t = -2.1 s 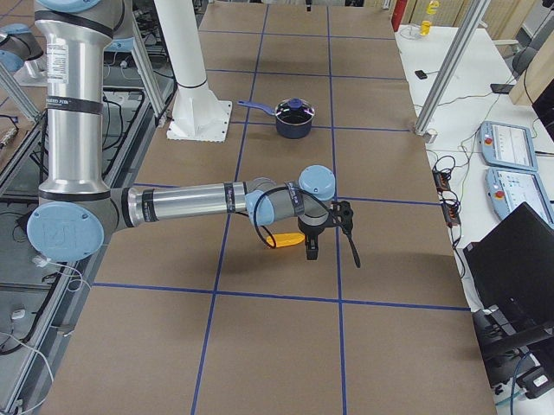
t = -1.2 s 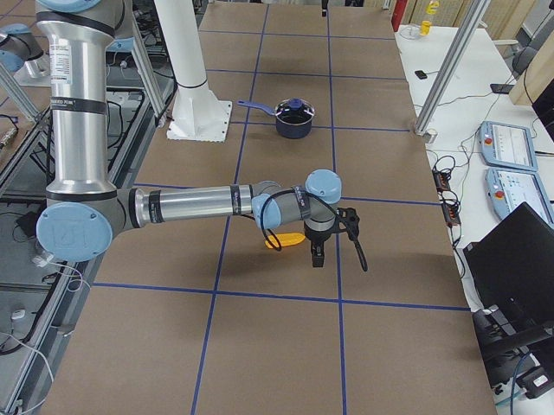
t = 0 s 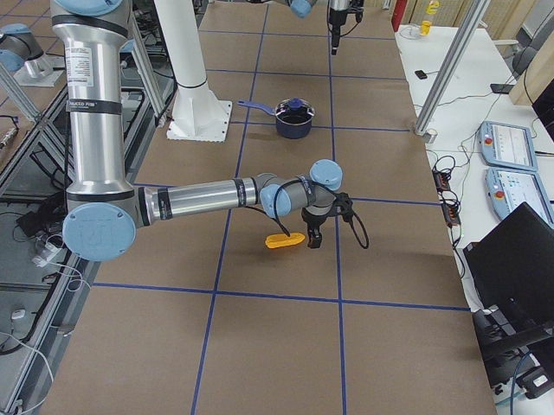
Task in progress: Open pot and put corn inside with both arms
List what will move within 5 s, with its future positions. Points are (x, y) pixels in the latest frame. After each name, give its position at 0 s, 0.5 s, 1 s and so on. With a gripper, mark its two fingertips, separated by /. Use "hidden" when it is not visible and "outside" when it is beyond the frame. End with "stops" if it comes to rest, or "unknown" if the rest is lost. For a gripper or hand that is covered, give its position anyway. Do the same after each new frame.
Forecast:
yellow corn cob: (285, 239) (285, 239) (285, 239) (285, 238) (285, 236) (293, 223) (306, 200) (313, 183) (316, 174) stops
robot's left gripper: (330, 46)/(330, 55) (320, 60)/(322, 69) (317, 63)/(318, 73) (317, 63)/(318, 73) (317, 63)/(318, 73) (316, 64)/(317, 74) (304, 77)/(303, 88) (295, 89)/(292, 101) (294, 96)/(291, 109) stops
robot's right gripper: (305, 220)/(310, 244) (293, 223)/(298, 246) (282, 228)/(288, 249) (277, 235)/(282, 250) (277, 240)/(280, 248) (282, 225)/(286, 233) (297, 200)/(301, 208) (307, 179)/(310, 187) (308, 171)/(311, 179) stops

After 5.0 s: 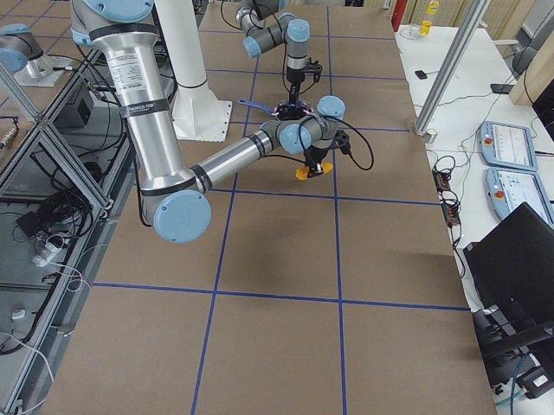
yellow corn cob: (314, 170) (311, 152) (307, 137) (301, 129) (294, 122) (290, 117) (290, 119) (289, 122) (289, 123) (289, 124) hidden
glass lid with blue knob: (294, 109) (297, 101) (302, 92) (311, 81) (319, 69) (323, 60) (317, 55) (310, 50) (308, 53) stops
robot's left gripper: (293, 100)/(291, 108) (294, 97)/(292, 105) (303, 85)/(301, 92) (315, 71)/(313, 78) (322, 60)/(319, 67) (324, 43)/(320, 50) (318, 39)/(313, 44) (310, 39)/(305, 45) (309, 41)/(304, 46) (310, 39)/(303, 46) (316, 28)/(310, 36)
robot's right gripper: (306, 169)/(309, 176) (305, 158)/(308, 166) (298, 131)/(300, 138) (286, 108)/(288, 116) (279, 100)/(282, 108) (280, 94)/(286, 112) (289, 94)/(295, 112) (302, 99)/(307, 117) (310, 108)/(315, 126) (313, 115)/(317, 134) (323, 141)/(326, 160)

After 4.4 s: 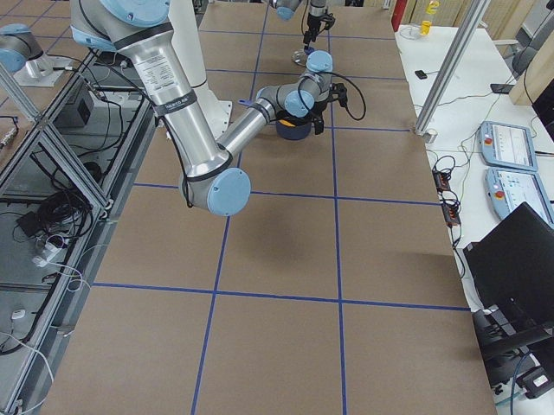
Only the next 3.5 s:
robot's left gripper: (310, 39)/(303, 47) (314, 31)/(308, 39) (322, 10)/(316, 18) (320, 3)/(315, 10) stops
robot's right gripper: (312, 114)/(316, 132) (322, 137)/(325, 155) (333, 165)/(335, 185) (333, 185)/(337, 206) (312, 217)/(315, 242) (304, 231)/(306, 257) stops

